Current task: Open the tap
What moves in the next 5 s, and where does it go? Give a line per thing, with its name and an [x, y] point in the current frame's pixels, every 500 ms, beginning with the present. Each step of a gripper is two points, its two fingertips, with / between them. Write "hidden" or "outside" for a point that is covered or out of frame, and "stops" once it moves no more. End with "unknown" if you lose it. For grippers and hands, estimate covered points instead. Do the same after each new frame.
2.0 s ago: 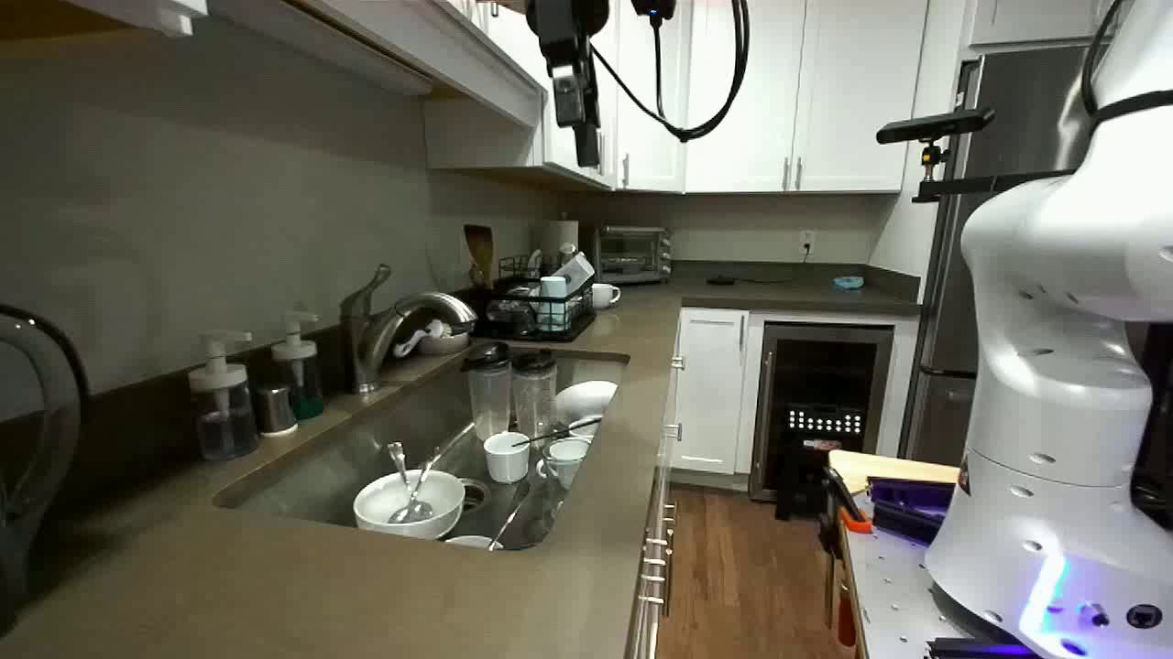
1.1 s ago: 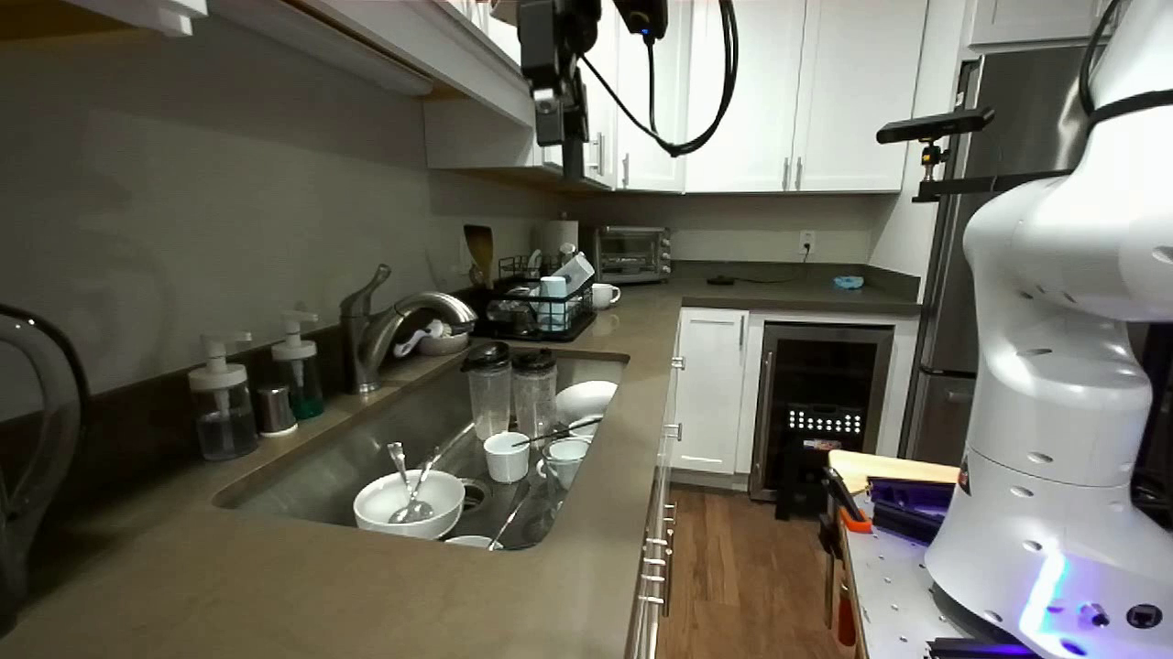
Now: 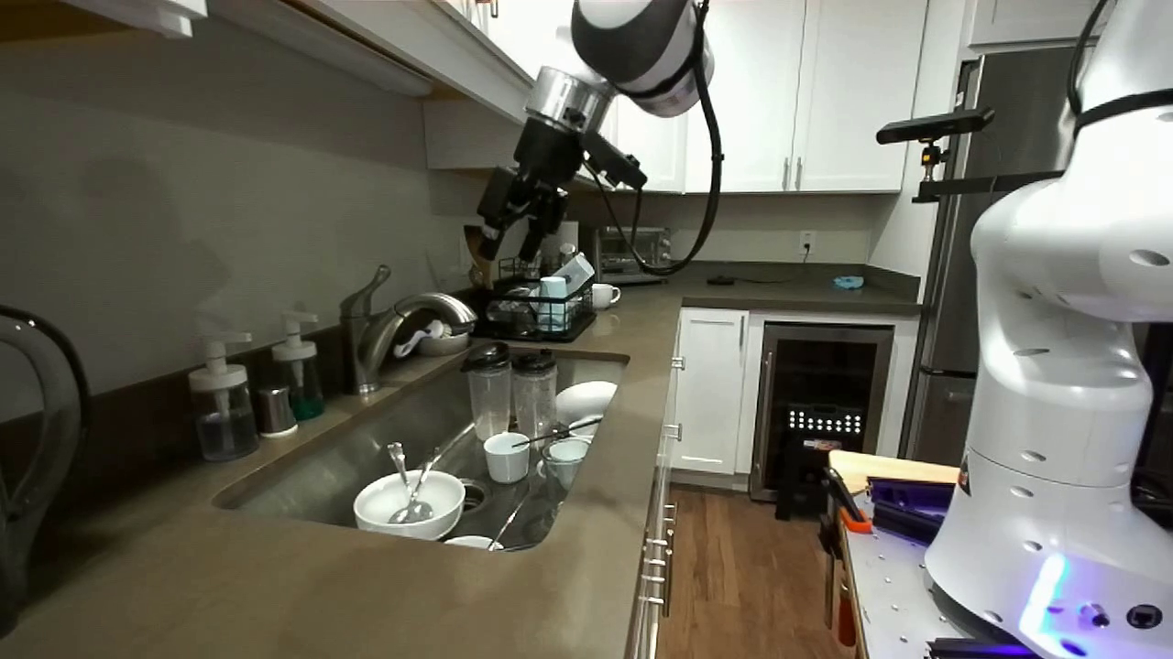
gripper: [524, 260]/[487, 258] [475, 241]/[433, 246] [462, 249]/[415, 248] [465, 255]/[417, 253] [464, 222]/[419, 220] [451, 241]/[414, 239] [422, 252]/[408, 253] [399, 262]/[397, 262] [381, 276]/[380, 276] [401, 263]/[399, 263] [396, 268]/[393, 268]

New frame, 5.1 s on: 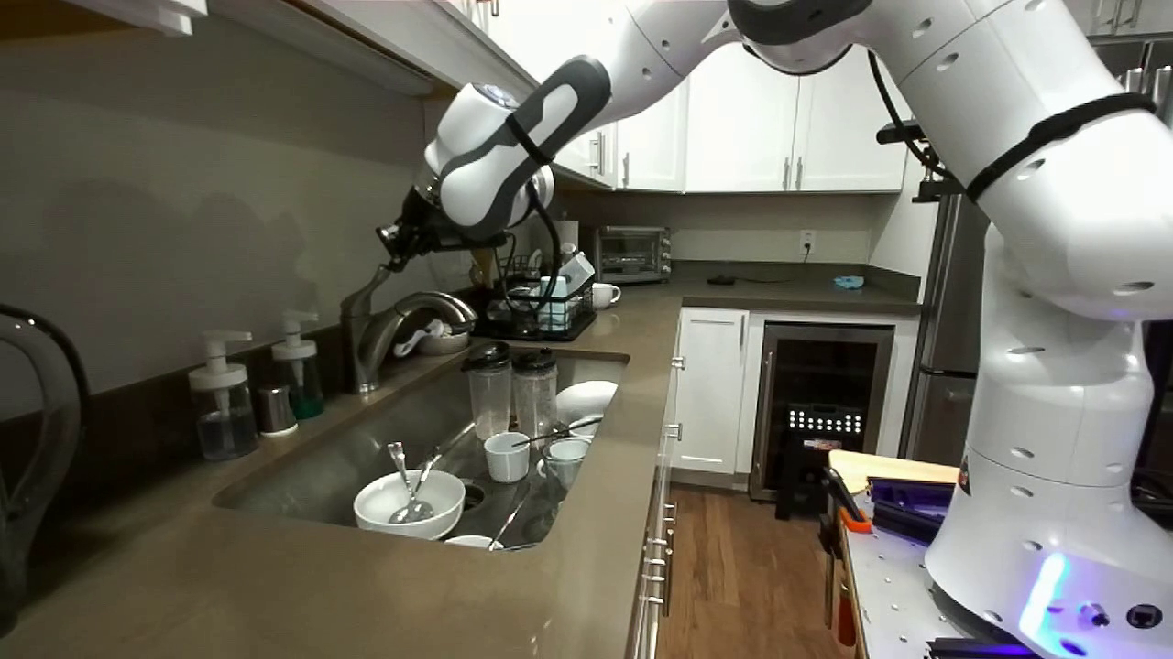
gripper: [396, 268]/[394, 269] [402, 272]/[400, 273] [400, 277]/[398, 277] [398, 278]/[396, 279] [396, 277]/[394, 277] [394, 277]/[392, 277] [390, 273]/[388, 274] [376, 259]/[374, 259] [371, 257]/[369, 257] stops

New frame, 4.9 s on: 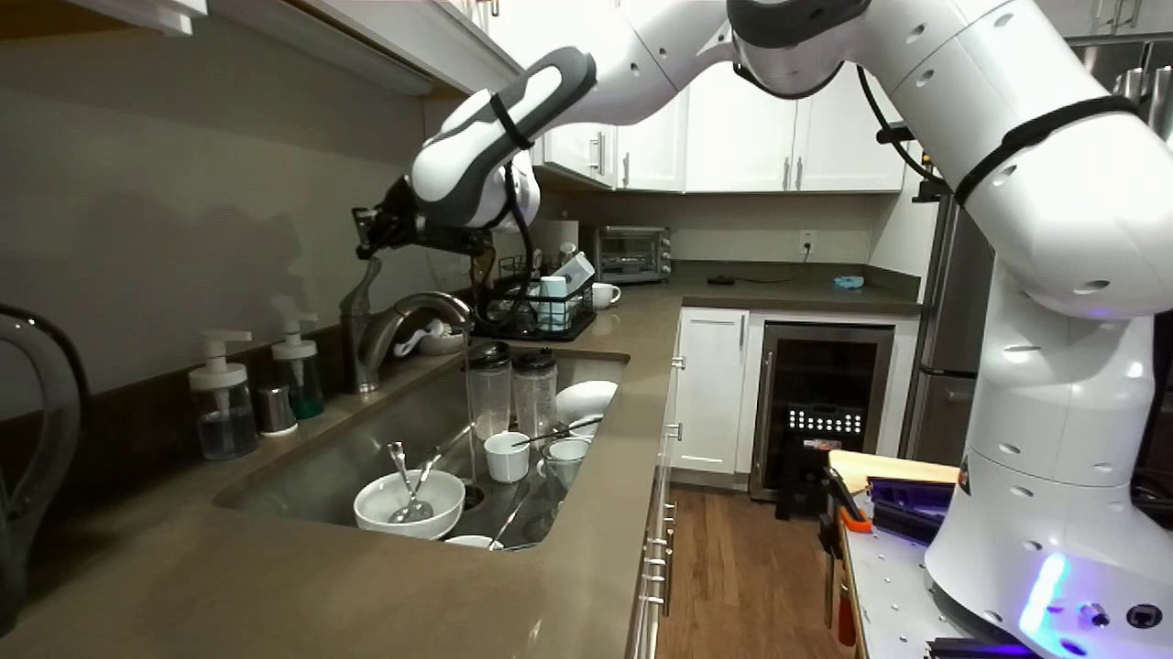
gripper: [362, 255]/[361, 255] [377, 273]/[375, 273] [388, 273]/[387, 273] [384, 268]/[382, 268] [384, 257]/[383, 257] [397, 254]/[396, 255] [389, 276]/[388, 276] [385, 271]/[384, 271] stops

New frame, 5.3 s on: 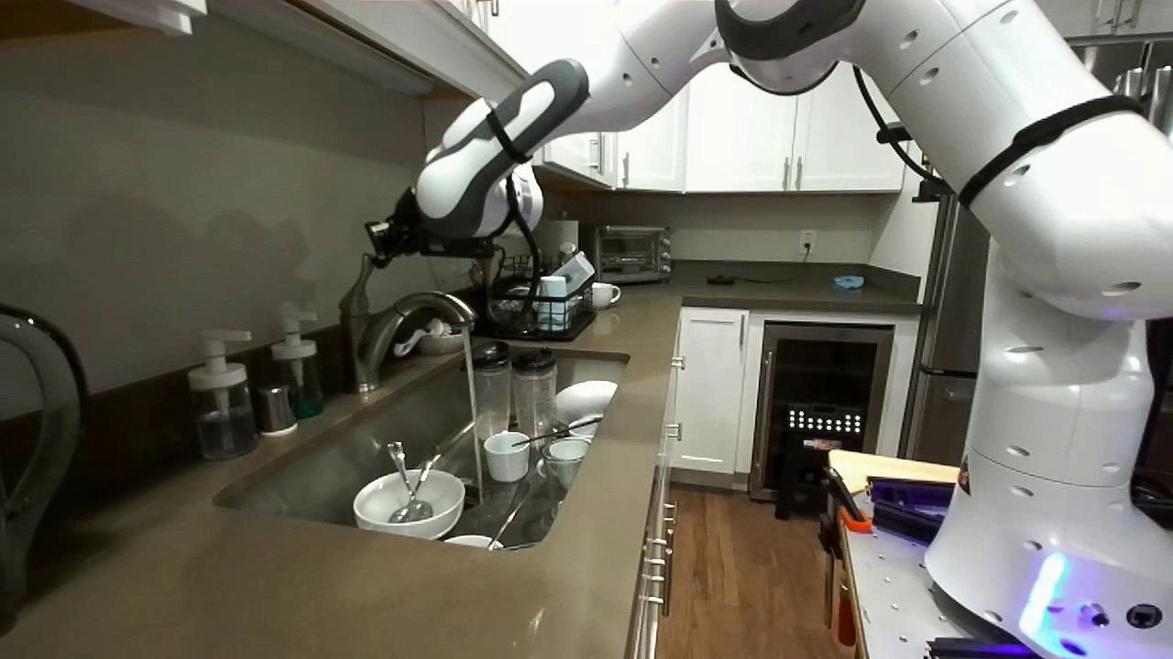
gripper: [378, 265]/[377, 265] [376, 265]/[374, 265] [372, 265]/[370, 265] [371, 263]/[369, 263] [371, 246]/[370, 246] [387, 242]/[386, 242] [389, 249]/[388, 249] [395, 244]/[393, 244] [419, 252]/[417, 252] [457, 241]/[456, 241] [486, 233]/[485, 233]

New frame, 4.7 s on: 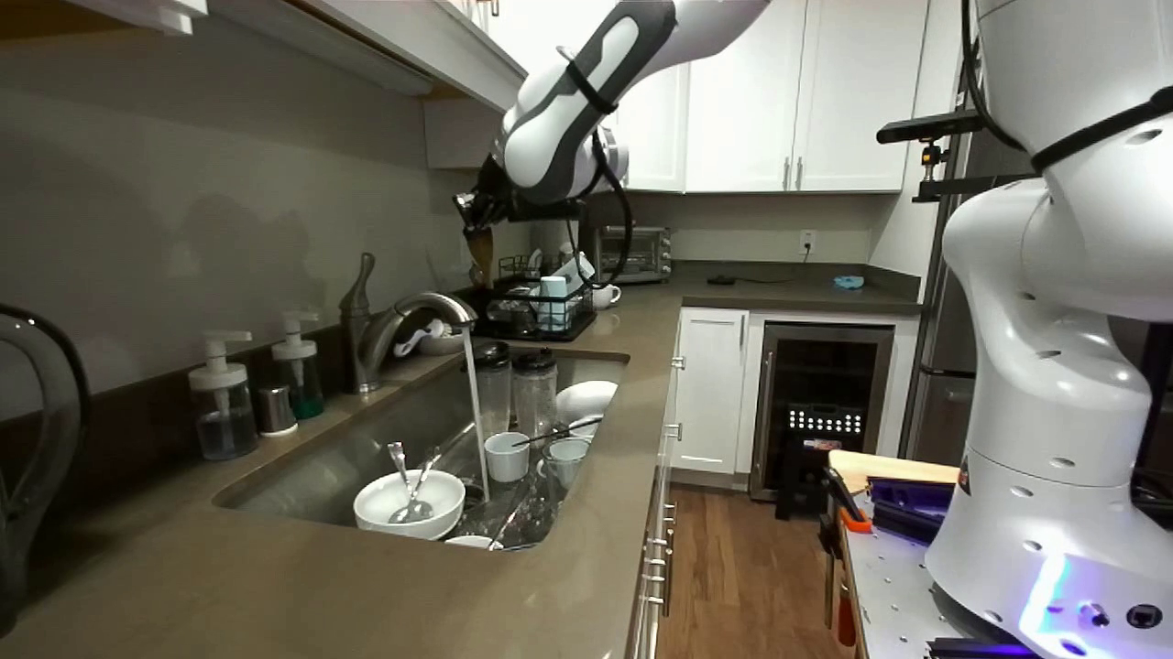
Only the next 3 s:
gripper: [468, 237]/[467, 237] [493, 231]/[491, 231] [505, 224]/[503, 224] [521, 210]/[519, 210] [533, 218]/[532, 218] stops

